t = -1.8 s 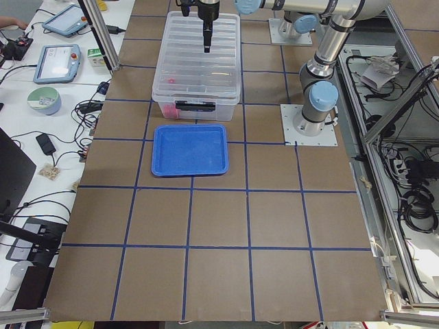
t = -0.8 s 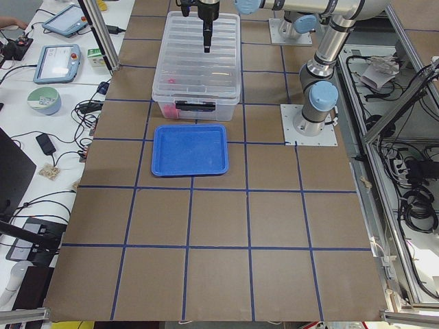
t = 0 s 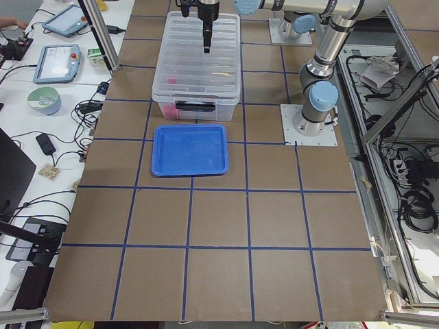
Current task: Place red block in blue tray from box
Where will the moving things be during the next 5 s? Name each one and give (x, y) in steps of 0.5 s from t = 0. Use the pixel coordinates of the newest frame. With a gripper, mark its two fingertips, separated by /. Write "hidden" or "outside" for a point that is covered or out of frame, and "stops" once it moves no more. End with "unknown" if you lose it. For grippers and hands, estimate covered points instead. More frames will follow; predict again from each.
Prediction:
clear plastic box lid: (200, 52) (200, 48) (200, 43) (201, 37) (201, 31) (202, 25) stops
robot's left gripper: (207, 53)/(207, 40) (207, 53)/(207, 40) (207, 53)/(207, 39) (207, 53)/(207, 39) (207, 53)/(207, 39) (207, 53)/(207, 39) (203, 60)/(203, 47) (205, 80)/(203, 66) (208, 90)/(204, 77) (210, 96)/(205, 84) (210, 100)/(205, 88)
robot's right gripper: (201, 12)/(203, 1) (202, 16)/(203, 4) (201, 10)/outside (201, 5)/outside outside outside outside outside outside outside outside

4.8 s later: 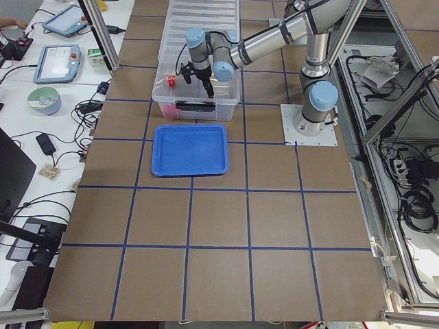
clear plastic box lid: (202, 25) (202, 25) (202, 25) (202, 25) (202, 25) (202, 25) (202, 25) (202, 25) (202, 25) (201, 27) (200, 40)
red block: hidden hidden hidden hidden (197, 91) (194, 88) (190, 81) (193, 104) (196, 129) (198, 150) (198, 150)
robot's left gripper: (211, 99)/(205, 87) (210, 104)/(205, 92) (212, 107)/(207, 96) (210, 106)/(207, 101) (202, 102)/(200, 97) (196, 82)/(195, 77) (191, 84)/(191, 78) (193, 121)/(193, 114) (198, 150)/(197, 144) (198, 157)/(197, 146) (191, 138)/(191, 120)
robot's right gripper: outside outside outside outside outside outside outside outside outside outside (211, 6)/outside

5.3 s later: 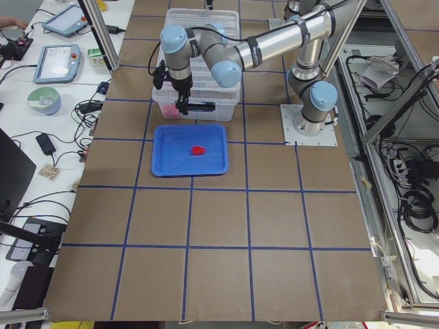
robot's left gripper: (186, 116)/(188, 98) (191, 71)/(196, 57) (200, 56)/(204, 43) (203, 58)/(206, 45) (204, 55)/(207, 42) stops
robot's right gripper: (211, 11)/(212, 2) (209, 11)/(210, 1) outside outside stops

